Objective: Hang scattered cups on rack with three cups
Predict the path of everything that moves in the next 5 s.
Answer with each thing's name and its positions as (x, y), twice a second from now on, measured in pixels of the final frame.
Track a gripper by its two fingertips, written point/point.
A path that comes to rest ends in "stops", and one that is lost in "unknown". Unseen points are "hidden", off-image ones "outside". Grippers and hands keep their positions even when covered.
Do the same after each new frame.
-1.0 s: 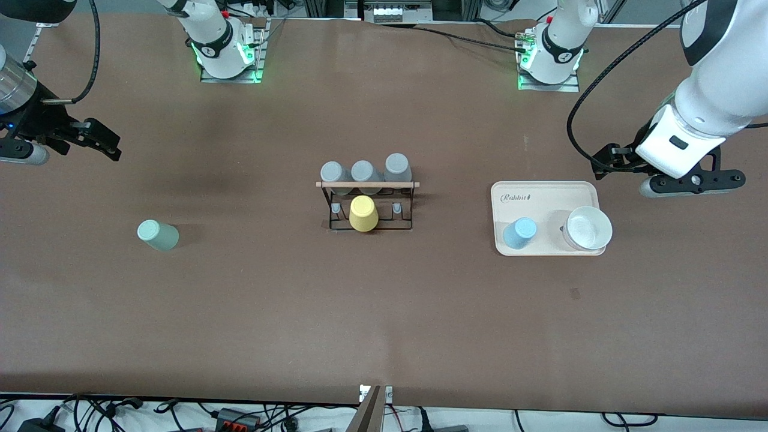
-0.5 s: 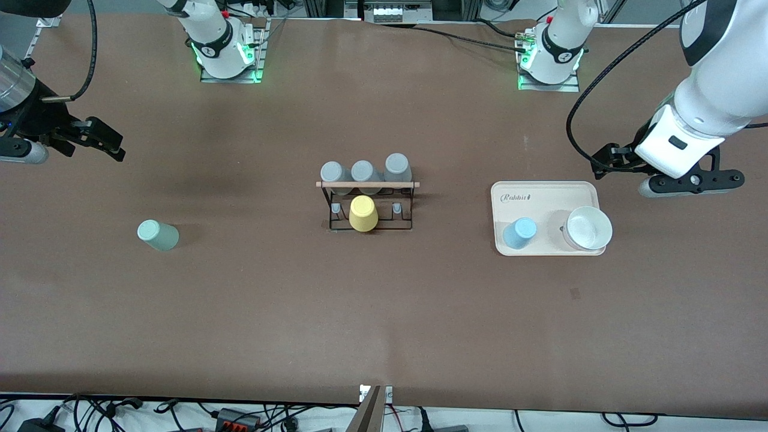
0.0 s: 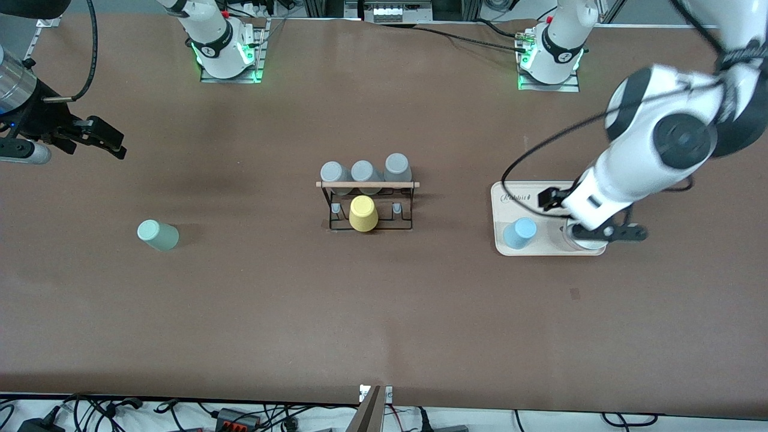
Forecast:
pale green cup: (157, 234) (157, 234) (157, 234) (157, 234) (157, 234) (157, 234) (158, 236) (156, 241) (195, 232) (235, 223) (277, 216)
light blue cup: (518, 233) (518, 233) (518, 233) (518, 233) (518, 233) (513, 237) (459, 226) (413, 201) (405, 199) (401, 207) (397, 215)
robot's left gripper: (545, 207)/(587, 208) (523, 230)/(558, 231) (512, 233)/(545, 234) (508, 228)/(540, 229) (511, 228)/(533, 229) (502, 232)/(524, 231) (453, 229)/(471, 215) (405, 204)/(424, 188) (396, 201)/(414, 187) (390, 206)/(408, 192) (402, 226)/(430, 206)
robot's right gripper: (75, 150)/(121, 155) (85, 154)/(129, 159) (102, 184)/(144, 189) (109, 224)/(146, 223) (127, 233)/(161, 232) (133, 232)/(165, 229) (140, 234)/(162, 232) (132, 238)/(157, 234) (171, 228)/(198, 226) (212, 215)/(239, 215) (258, 205)/(285, 208)

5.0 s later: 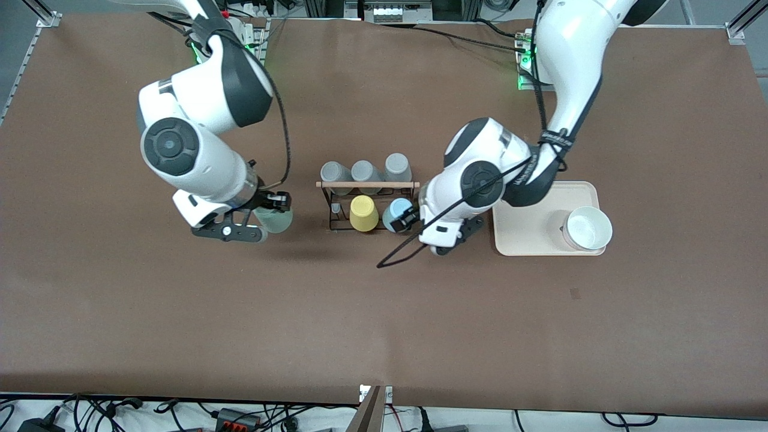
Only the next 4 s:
pale green cup: (274, 216) (317, 214) (333, 215) stops
robot's left gripper: (399, 223)/(426, 203) (495, 236)/(527, 216) (570, 213)/(610, 200) (571, 202)/(615, 194) (574, 202)/(617, 194) (573, 202)/(617, 194) (578, 197)/(622, 188) (580, 183)/(623, 175) (601, 177)/(645, 171)
robot's right gripper: (255, 205)/(281, 208) (299, 201)/(325, 206) (316, 202)/(340, 207) (322, 204)/(346, 209) (321, 206)/(348, 212) (305, 218)/(342, 220) (204, 225)/(244, 234) (109, 202)/(154, 212) (69, 165)/(115, 175)

